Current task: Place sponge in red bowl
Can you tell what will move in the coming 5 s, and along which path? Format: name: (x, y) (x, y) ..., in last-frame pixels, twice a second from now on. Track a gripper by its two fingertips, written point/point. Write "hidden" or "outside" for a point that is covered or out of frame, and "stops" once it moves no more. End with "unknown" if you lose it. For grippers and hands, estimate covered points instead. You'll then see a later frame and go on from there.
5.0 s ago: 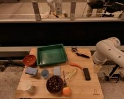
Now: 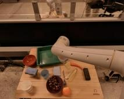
robot's right gripper: (69, 67)/(61, 57) (66, 67)/(57, 57) (63, 66)/(54, 57) (60, 65)/(51, 56) (57, 65)/(49, 56) (55, 64)/(46, 57) (53, 64)/(43, 57) (51, 63)/(42, 56) (49, 62)/(41, 57) (53, 62)/(42, 56) (53, 62)/(41, 58)

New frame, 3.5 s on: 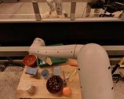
robot's right gripper: (51, 63)/(42, 56) (49, 62)/(41, 57) (53, 62)/(42, 56) (53, 62)/(41, 58) (47, 62)/(34, 59) (43, 65)/(29, 66) (43, 65)/(30, 67) (43, 66)/(30, 67) (43, 66)/(30, 68) (40, 68)/(32, 70) (37, 69)/(34, 70)

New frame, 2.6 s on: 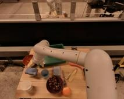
blue sponge: (32, 71) (31, 72) (31, 72) (30, 72) (30, 72) (29, 72) (29, 72) (29, 72) (28, 73) stops
robot's right gripper: (43, 65)/(29, 67) (44, 65)/(30, 67) (43, 66)/(30, 68) (43, 66)/(29, 69) (39, 69)/(32, 70) (36, 69)/(35, 70) (37, 69)/(33, 70) (36, 69)/(33, 70) (36, 69)/(32, 70) (35, 70)/(32, 71) (34, 70)/(33, 70)

